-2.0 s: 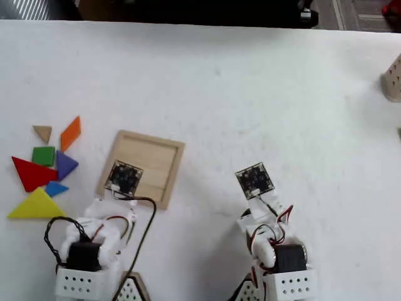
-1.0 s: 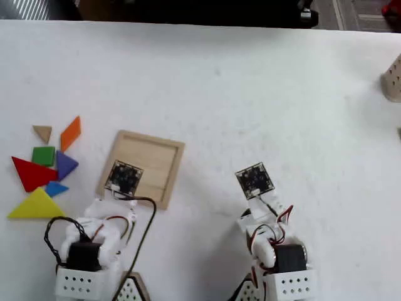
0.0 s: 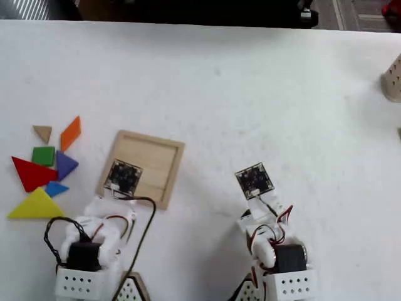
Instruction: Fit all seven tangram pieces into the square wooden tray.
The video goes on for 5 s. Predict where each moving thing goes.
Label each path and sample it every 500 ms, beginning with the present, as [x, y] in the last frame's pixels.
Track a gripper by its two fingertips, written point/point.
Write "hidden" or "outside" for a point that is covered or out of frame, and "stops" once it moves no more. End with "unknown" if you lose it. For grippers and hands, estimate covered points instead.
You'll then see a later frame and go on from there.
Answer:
square wooden tray: [142, 169] [142, 169] [142, 169] [142, 169] [142, 169] [148, 170] [164, 175] [180, 179] [161, 166] [149, 156] [146, 157]
left gripper: [110, 207]/[116, 208] [95, 199]/[103, 201] [80, 194]/[115, 170] [81, 172]/[109, 164] [95, 166]/[115, 168] [106, 166]/[121, 169] [122, 169]/[135, 172] [139, 172]/[149, 176] [125, 160]/[134, 162] [111, 155]/[123, 156] [106, 161]/[122, 160]
right gripper: [249, 212]/[244, 214] [280, 195]/[274, 196] stops

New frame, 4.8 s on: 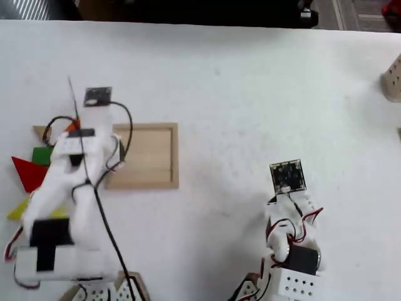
square wooden tray: [143, 156] [150, 160] [156, 164] [160, 166] stops
left gripper: [103, 158]/[120, 157] [111, 165]/[126, 165] [118, 172]/[133, 172] [105, 179]/[125, 174] [60, 188]/[93, 167] [27, 200]/[68, 173] [14, 214]/[52, 195] [10, 218]/[44, 199] [14, 214]/[47, 188] [19, 215]/[50, 187] [23, 217]/[54, 185]

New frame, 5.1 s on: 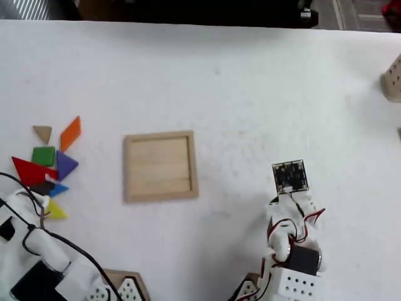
large yellow triangle: [38, 206] [38, 206] [34, 207] [18, 209] [13, 210] [6, 214] [1, 218] [1, 220] [1, 222] [1, 223] hidden
left gripper: [24, 217]/[54, 185] [25, 217]/[53, 183] [23, 217]/[46, 186] [18, 216]/[26, 198] [16, 216]/[24, 199] outside outside outside outside outside outside

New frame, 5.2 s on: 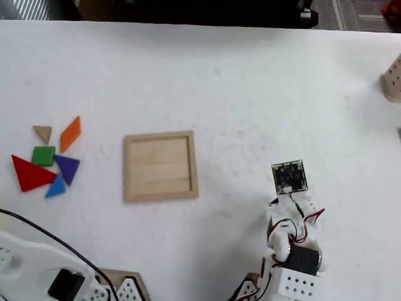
large yellow triangle: hidden [3, 206] [11, 205] [12, 202] [16, 198] [46, 193] [77, 188] [116, 173] [144, 164] [163, 158] [167, 157]
left gripper: outside outside [3, 204]/[15, 192] [2, 201]/[14, 189] [8, 196]/[20, 185] [39, 187]/[54, 181] [71, 177]/[87, 176] [109, 166]/[124, 164] [122, 159]/[143, 152] [119, 156]/[149, 141] [128, 152]/[149, 142]

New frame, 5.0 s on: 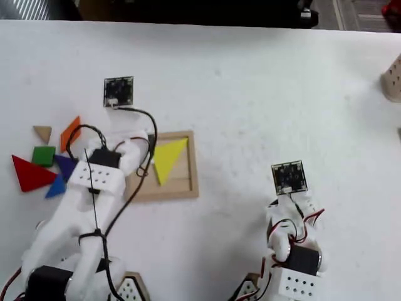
large yellow triangle: [167, 157] [167, 157] [176, 162] [184, 161] stops
left gripper: [128, 152]/[149, 142] [140, 157]/[152, 154] [159, 162]/[169, 162] [160, 161]/[170, 162] [131, 158]/[142, 159] [122, 158]/[133, 160] [109, 164]/[119, 165] [97, 176]/[108, 176] [90, 185]/[101, 185] [85, 185]/[97, 183] [73, 184]/[87, 179]
right gripper: [281, 200]/[276, 201] [281, 200]/[276, 201] [281, 200]/[276, 201] [281, 200]/[276, 201] [281, 200]/[276, 201] [281, 200]/[276, 201] [280, 204]/[275, 205] [279, 210]/[274, 211] stops

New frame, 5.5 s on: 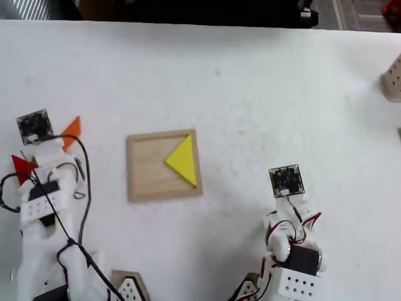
large red triangle: [31, 174] [31, 174] [31, 174] [32, 174] [33, 177] [36, 186] [49, 193] stops
green square: [43, 156] [43, 156] [43, 156] [44, 156] [44, 155] [39, 161] [40, 167] stops
small blue triangle: [56, 187] [56, 187] [56, 187] [56, 187] [57, 188] [60, 190] [68, 200] stops
left gripper: [61, 184]/[76, 175] [45, 182]/[63, 168] [29, 180]/[49, 161] [17, 182]/[38, 158] [15, 184]/[41, 155] [22, 192]/[47, 173] [35, 201]/[63, 181] [36, 203]/[68, 180] [29, 202]/[58, 176] [20, 201]/[45, 171] [15, 201]/[37, 168]

